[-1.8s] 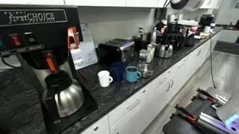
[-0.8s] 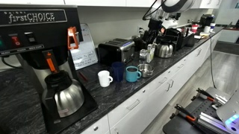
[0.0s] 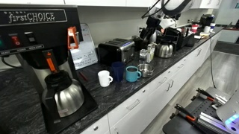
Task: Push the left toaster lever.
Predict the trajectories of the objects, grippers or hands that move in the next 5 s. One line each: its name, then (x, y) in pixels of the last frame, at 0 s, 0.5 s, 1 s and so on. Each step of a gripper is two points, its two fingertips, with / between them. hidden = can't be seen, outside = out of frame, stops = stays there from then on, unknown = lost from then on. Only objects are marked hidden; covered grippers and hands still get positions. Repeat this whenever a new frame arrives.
gripper: (147, 39)/(141, 42) (137, 40)/(131, 43) (133, 39)/(127, 43) (133, 39)/(127, 43) (130, 41)/(125, 45) (125, 43)/(123, 44) (125, 43)/(125, 43) (126, 46)/(126, 46) (126, 47)/(126, 48) (125, 49)/(125, 49) (125, 50)/(125, 50)

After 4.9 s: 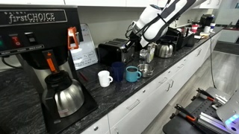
black toaster lever: (126, 52) (126, 53) (126, 54) (126, 55) (125, 56) (125, 57) (125, 57) stops
gripper: (125, 50)/(125, 50) (125, 51)/(125, 51) (125, 53)/(125, 53) (125, 55)/(125, 55) (125, 56)/(125, 56) (124, 56)/(124, 56) (124, 56)/(124, 57) (124, 57)/(124, 57) (125, 56)/(124, 56) (125, 56)/(124, 56) (125, 54)/(125, 54)

